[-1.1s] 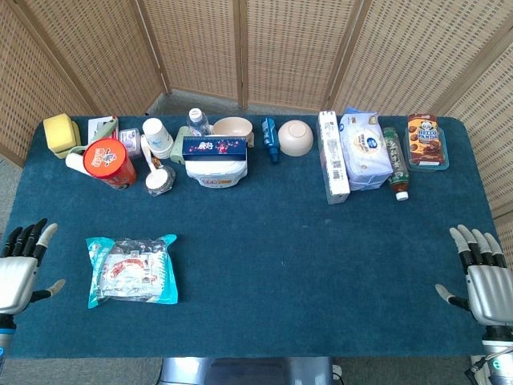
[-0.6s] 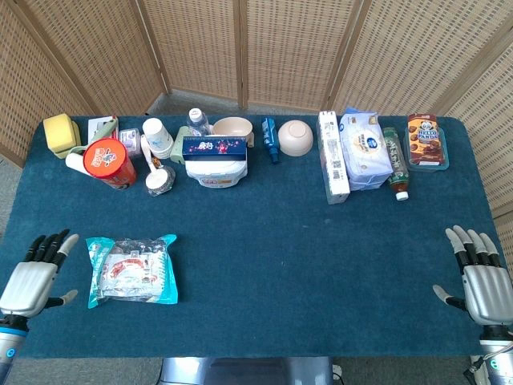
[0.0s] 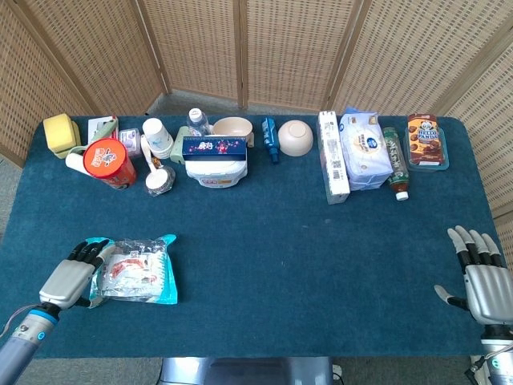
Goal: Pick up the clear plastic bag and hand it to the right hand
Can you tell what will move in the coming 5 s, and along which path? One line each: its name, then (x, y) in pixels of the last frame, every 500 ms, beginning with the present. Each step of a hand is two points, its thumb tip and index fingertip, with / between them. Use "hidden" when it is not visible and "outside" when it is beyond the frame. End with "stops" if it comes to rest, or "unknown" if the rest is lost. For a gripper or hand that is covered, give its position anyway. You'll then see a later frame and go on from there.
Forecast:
clear plastic bag with teal edges: (132, 270) (137, 265) (142, 259) (163, 253) (197, 250) (244, 257) (265, 255) (270, 250) (279, 255) (278, 260) (284, 263)
left robot hand: (103, 298)/(114, 246) (114, 293)/(124, 242) (118, 284)/(123, 244) (134, 275)/(142, 234) (164, 270)/(176, 226) (209, 273)/(223, 230) (231, 271)/(243, 231) (237, 269)/(247, 229) (246, 273)/(255, 234) (247, 273)/(258, 235) (240, 268)/(252, 221)
right robot hand: (436, 286)/(449, 229) (436, 286)/(450, 229) (436, 287)/(450, 230) (418, 291)/(426, 234) (389, 294)/(389, 235) (361, 287)/(359, 226) (348, 294)/(342, 231) (324, 294)/(317, 231) (313, 290)/(307, 231) (312, 290)/(302, 250) (310, 285)/(306, 257)

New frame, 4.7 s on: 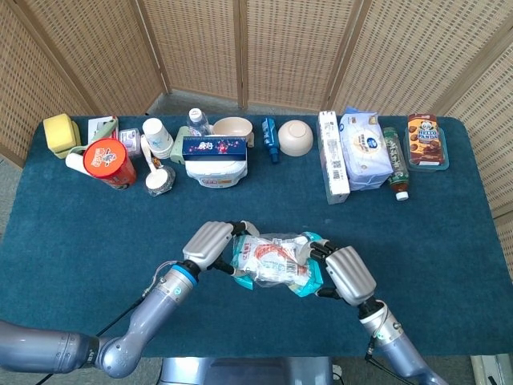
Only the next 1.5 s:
clear plastic bag with teal edges: (277, 261) (289, 265) (295, 261) (292, 252)
left robot hand: (247, 273)/(258, 234) (234, 265)/(246, 210) (193, 249)/(200, 186) (136, 242)/(134, 179)
right robot hand: (308, 290)/(301, 256) (312, 280)/(311, 258) (315, 273)/(316, 254) (313, 264)/(313, 246)

